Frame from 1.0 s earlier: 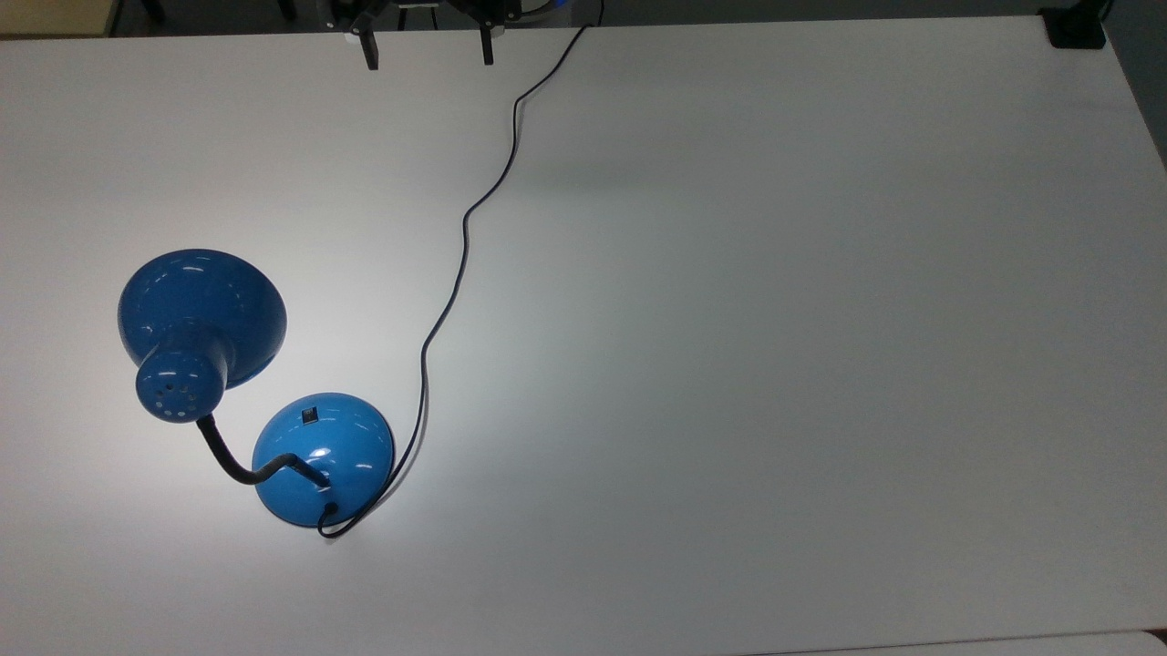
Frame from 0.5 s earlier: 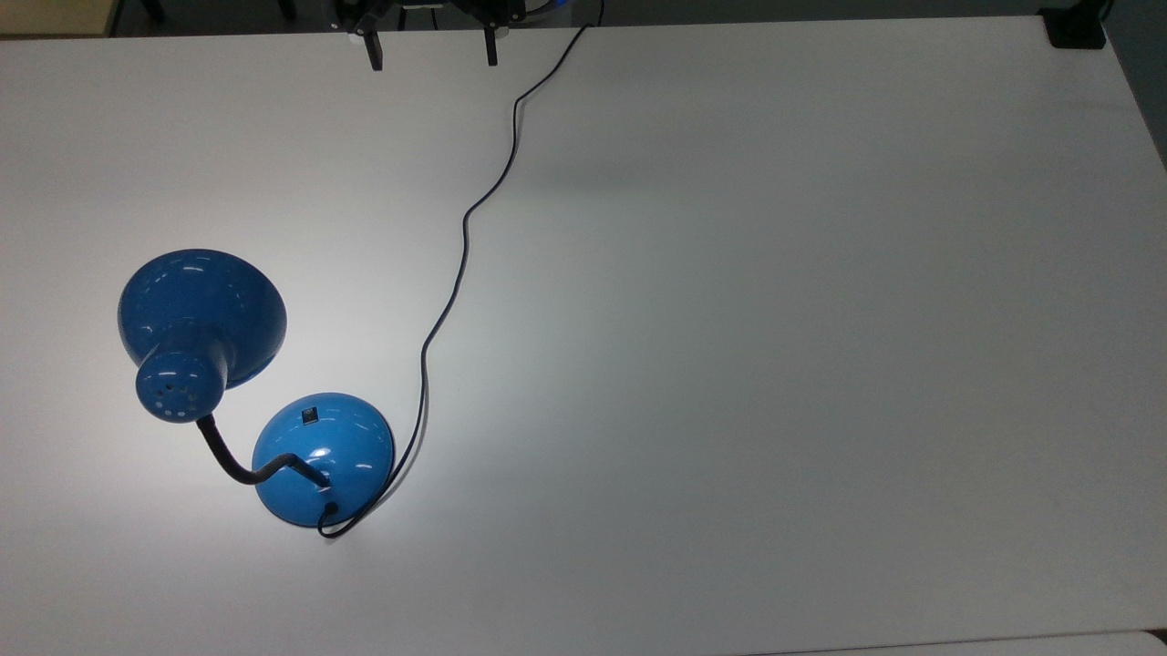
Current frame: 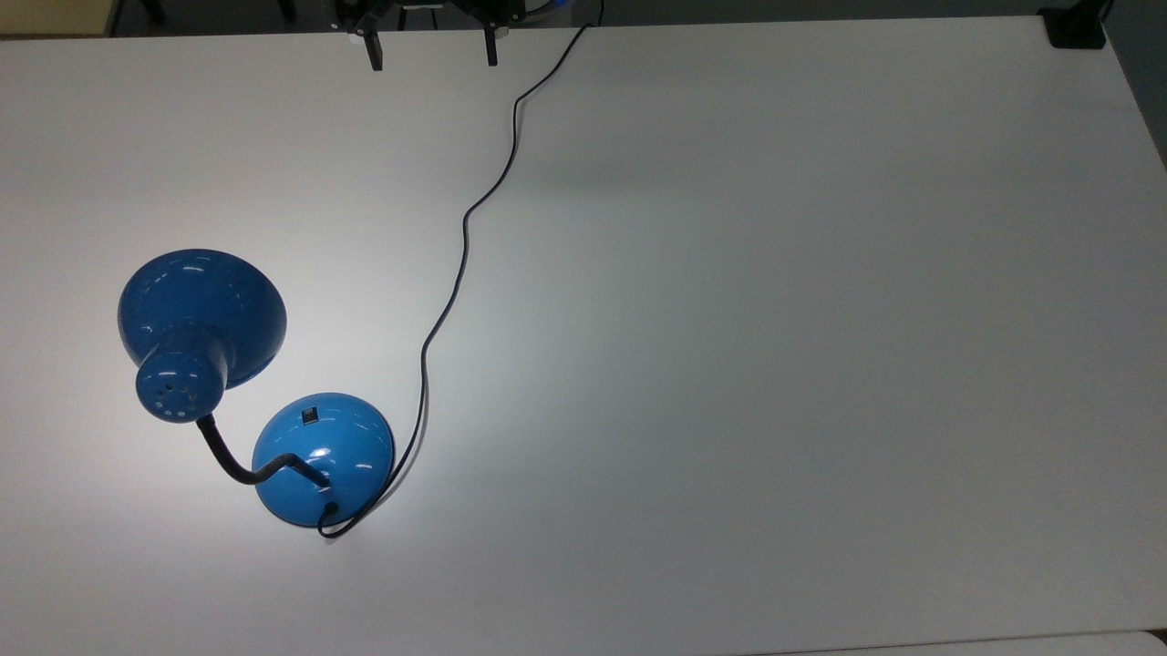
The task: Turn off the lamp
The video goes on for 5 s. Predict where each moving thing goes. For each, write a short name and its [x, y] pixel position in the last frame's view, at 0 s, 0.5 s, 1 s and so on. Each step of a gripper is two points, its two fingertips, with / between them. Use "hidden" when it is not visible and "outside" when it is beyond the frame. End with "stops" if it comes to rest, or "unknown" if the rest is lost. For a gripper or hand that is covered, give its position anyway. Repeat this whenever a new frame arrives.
gripper: [381, 62]/[484, 58] [360, 79]/[459, 59] [348, 117]/[400, 107] [347, 211]/[348, 211] [320, 294]/[321, 294] [274, 352]/[275, 352] [276, 372]/[277, 372] [281, 390]/[282, 390] [301, 401]/[302, 401] [305, 405]/[306, 405] [304, 410]/[305, 410]

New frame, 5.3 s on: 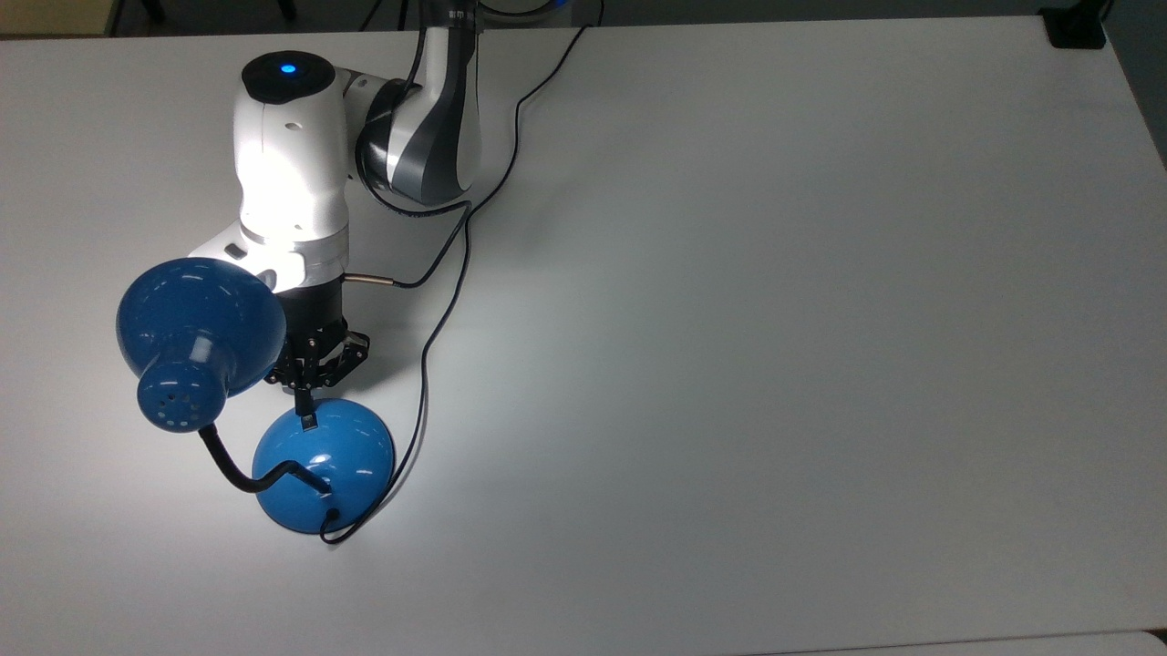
gripper: [305, 410]/[305, 410] [305, 410]/[305, 410] [305, 410]/[305, 411] [304, 410]/[305, 410] [304, 411]/[304, 411] [298, 415]/[299, 415] [302, 417]/[303, 417] [302, 417]/[303, 417] [336, 342]/[342, 342] [334, 180]/[398, 173] [383, 94]/[483, 90]

